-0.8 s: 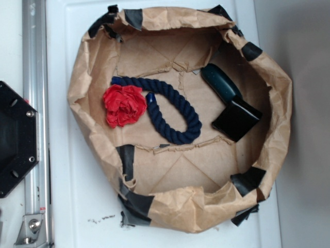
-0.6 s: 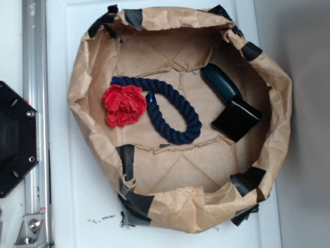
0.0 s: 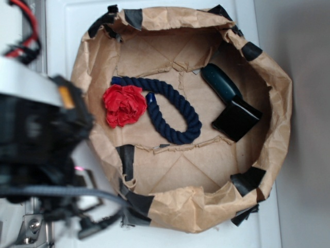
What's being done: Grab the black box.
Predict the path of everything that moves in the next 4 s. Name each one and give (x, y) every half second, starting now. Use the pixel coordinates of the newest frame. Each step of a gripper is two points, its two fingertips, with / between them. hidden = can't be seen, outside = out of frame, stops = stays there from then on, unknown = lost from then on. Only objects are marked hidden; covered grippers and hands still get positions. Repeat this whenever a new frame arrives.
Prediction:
black box: (237, 119) (237, 119) (237, 119) (237, 119) (239, 120) hidden hidden hidden (98, 133)
robot gripper: (54, 127)/(54, 183) (134, 99)/(134, 155) (175, 91)/(186, 145) (196, 92)/(221, 142) (217, 101)/(241, 139) (227, 99)/(246, 131) (228, 90)/(242, 121) (229, 82)/(238, 111) (145, 104)/(150, 136)

